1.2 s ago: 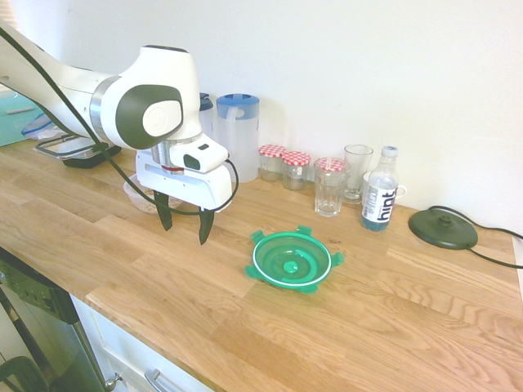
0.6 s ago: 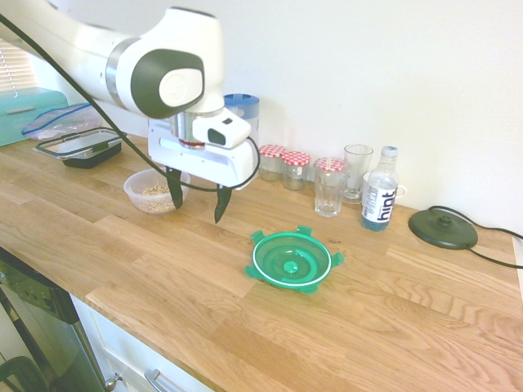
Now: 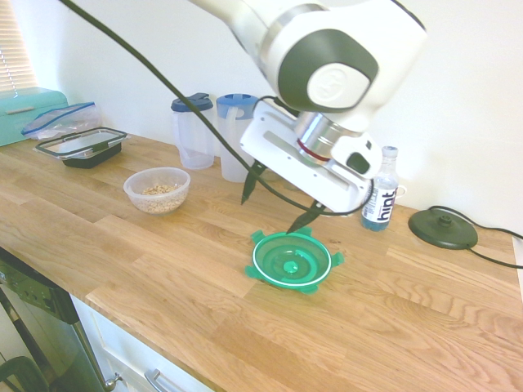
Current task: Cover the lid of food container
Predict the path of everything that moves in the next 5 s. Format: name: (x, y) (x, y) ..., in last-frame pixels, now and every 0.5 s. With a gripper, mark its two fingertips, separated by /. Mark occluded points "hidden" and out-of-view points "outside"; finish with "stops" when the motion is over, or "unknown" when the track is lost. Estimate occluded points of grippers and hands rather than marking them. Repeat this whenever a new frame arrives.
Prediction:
green plastic lid: (292, 261) (292, 261) (292, 261) (292, 260) (291, 259) (289, 258) (286, 257) (283, 256) (289, 236) (286, 212) (261, 184)
gripper: (291, 232)/(256, 205) (338, 273)/(305, 239) (334, 281)/(306, 247) (322, 279)/(297, 245) (312, 278)/(289, 245) (309, 281)/(287, 248) (302, 278)/(291, 261) (298, 276)/(293, 270) (297, 260)/(297, 260) (308, 219)/(308, 219) (279, 172)/(279, 172)

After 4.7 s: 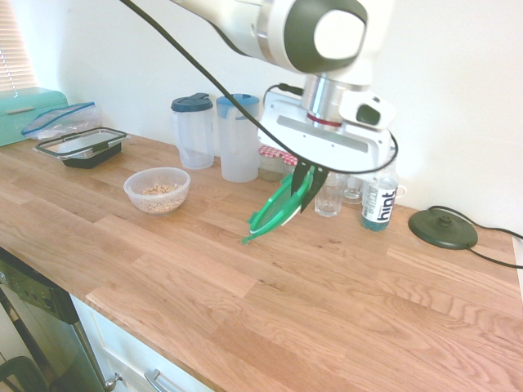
green plastic lid: (280, 205) (252, 174) (227, 155) (202, 138) (171, 151) (155, 159) (149, 160) (147, 163) (147, 166) (145, 171) (149, 177)
gripper: (300, 205)/(300, 205) (267, 157)/(267, 157) (231, 121)/(231, 121) (195, 112)/(195, 112) (167, 129)/(167, 129) (144, 137)/(144, 137) (139, 139)/(139, 139) (139, 141)/(139, 141) (138, 144)/(139, 144) (136, 146)/(138, 153) (131, 145)/(129, 160)

